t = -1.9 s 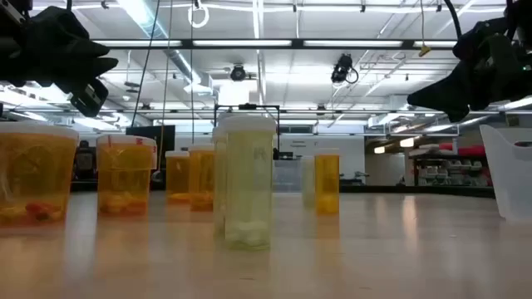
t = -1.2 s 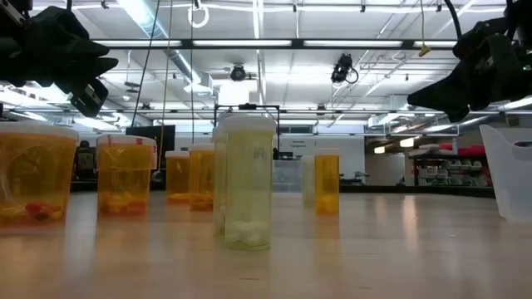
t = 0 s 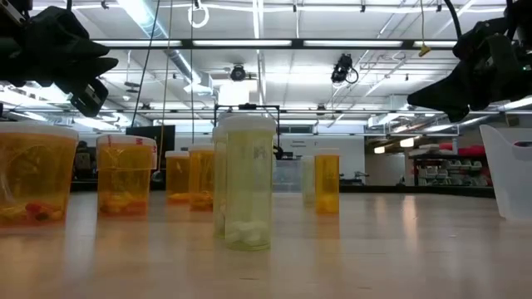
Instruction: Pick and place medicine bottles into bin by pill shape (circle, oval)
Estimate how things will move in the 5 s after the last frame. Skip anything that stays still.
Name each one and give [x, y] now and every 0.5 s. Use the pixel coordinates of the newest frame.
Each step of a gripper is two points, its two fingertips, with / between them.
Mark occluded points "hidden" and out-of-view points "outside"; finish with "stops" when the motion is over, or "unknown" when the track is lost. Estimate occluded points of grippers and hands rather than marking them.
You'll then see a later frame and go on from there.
robot's left gripper: [114, 63]/[106, 52] [116, 32]/[107, 19] [135, 61]/[131, 55] [156, 100]/[154, 91] [167, 130]/[164, 121] [154, 151]/[146, 143] [170, 154]/[153, 143] [189, 156]/[166, 155] [197, 163]/[176, 163] [199, 168]/[179, 170] [197, 169]/[182, 170]

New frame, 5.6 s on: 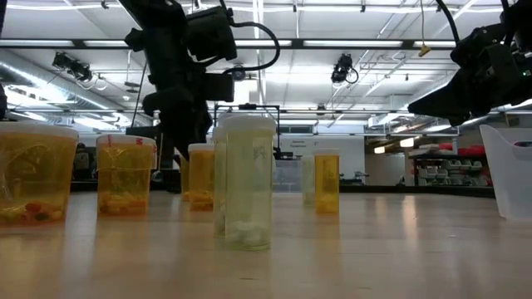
small amber pill bottle: [192, 176] hidden [251, 129] hidden [269, 157] [279, 153] [280, 164] [276, 173] [273, 176] stops
robot's left gripper: [206, 167]/[200, 168] [237, 136]/[237, 135] [255, 114]/[260, 112] [261, 144]/[266, 145] [268, 154]/[274, 156] [281, 147]/[287, 149] [280, 159]/[287, 159] [274, 163]/[281, 163] [273, 163]/[280, 164] [278, 143]/[283, 143] [283, 127]/[283, 124]

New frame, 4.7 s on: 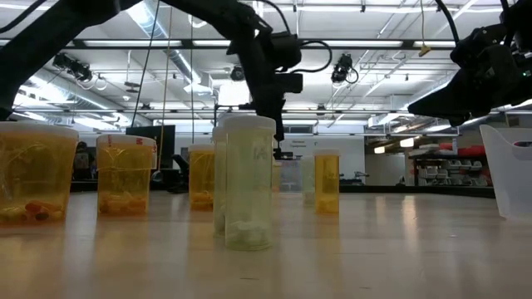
amber pill bottle with white cap: [203, 178] [203, 178] [203, 178] [203, 178] [203, 178] [203, 178] [203, 178] [203, 177] [210, 165] [221, 141] hidden
robot's left gripper: [280, 140]/[281, 139] [285, 125]/[285, 119] [254, 128]/[251, 121] [204, 125]/[197, 113] [202, 121]/[197, 106] [199, 152]/[183, 140] [220, 168]/[209, 163] [222, 175]/[213, 173] [219, 172]/[212, 169] [237, 139]/[237, 132] [254, 131]/[258, 126]

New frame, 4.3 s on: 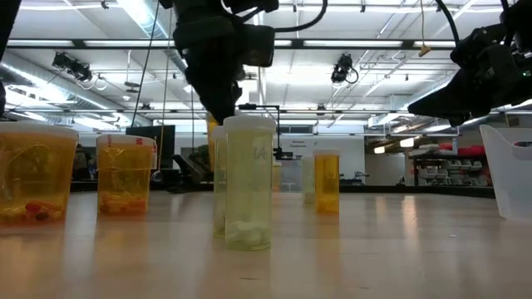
robot's left gripper: [234, 140]/[231, 133] [248, 139]/[250, 135] [255, 124]/[260, 120] [247, 150]/[254, 149] [245, 167]/[252, 167] [242, 168]/[249, 169] [239, 169]/[246, 170] [256, 154]/[261, 157] [261, 166]/[265, 170] [267, 164]/[270, 168] [268, 165]/[271, 168]

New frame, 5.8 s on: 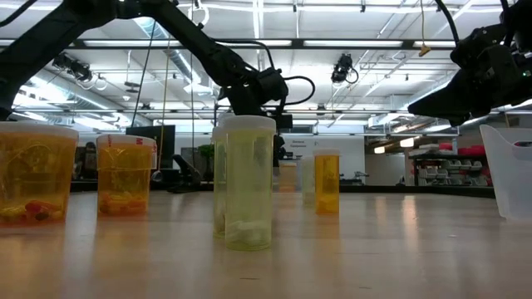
robot's left gripper: [275, 171]/[278, 174] [264, 152]/[268, 154] [275, 126]/[277, 127] [254, 127]/[252, 125] [211, 111]/[204, 111] [165, 95]/[156, 92] [79, 78]/[60, 63] [13, 91]/outside [44, 123]/[4, 108] [52, 166]/[21, 165] [53, 166]/[30, 165]

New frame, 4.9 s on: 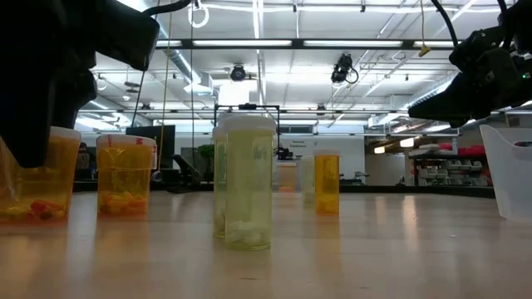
amber bottle with multicoloured pills: [36, 174] [37, 154] [89, 125] [150, 127] [211, 128] [248, 130] hidden hidden hidden hidden hidden
robot's left gripper: [53, 167]/[28, 166] [51, 149]/[28, 144] [98, 123]/[88, 116] [168, 131]/[166, 126] [244, 122]/[251, 119] [255, 113]/[265, 110] [260, 138]/[269, 137] [258, 167]/[267, 168] [256, 170]/[266, 171] [258, 167]/[269, 169] [272, 132]/[281, 133]

